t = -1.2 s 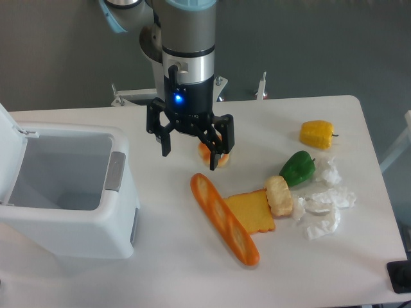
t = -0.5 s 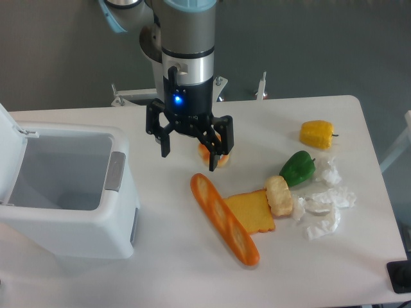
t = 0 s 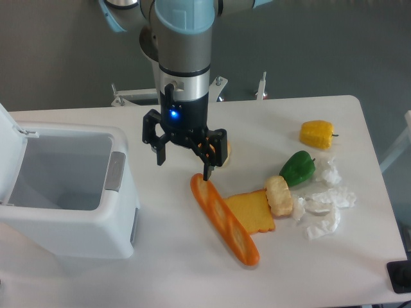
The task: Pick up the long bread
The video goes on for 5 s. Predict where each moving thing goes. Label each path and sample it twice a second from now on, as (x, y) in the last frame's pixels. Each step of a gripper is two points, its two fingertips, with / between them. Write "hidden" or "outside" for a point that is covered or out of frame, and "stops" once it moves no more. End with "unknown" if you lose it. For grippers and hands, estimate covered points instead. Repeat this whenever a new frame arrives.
gripper: (206, 177)/(164, 163) (201, 183)/(159, 169) (199, 189)/(157, 175) (202, 197)/(159, 186) (207, 205)/(164, 197) (229, 212)/(188, 209) (255, 204)/(215, 209) (263, 198)/(226, 208) (260, 203)/(225, 214) (255, 209)/(221, 219) (256, 217)/(223, 229)

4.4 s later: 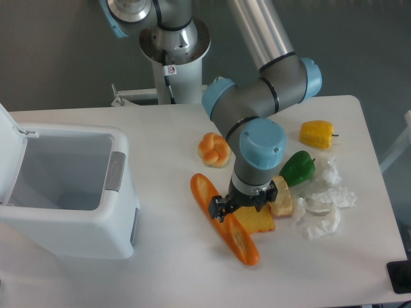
long orange baguette: (224, 219) (224, 219) (224, 219) (224, 219) (224, 219) (223, 220) (225, 218) (226, 211) (223, 197) (216, 187) (206, 178)
gripper: (255, 207)/(221, 217) (254, 214)/(222, 224) (255, 221)/(223, 233) (249, 227)/(218, 238) (249, 228)/(219, 239) (243, 232)/(226, 239) (239, 231)/(230, 235) (244, 225)/(235, 229) (236, 210)/(225, 210) (217, 189)/(205, 187) (192, 193)/(181, 189)

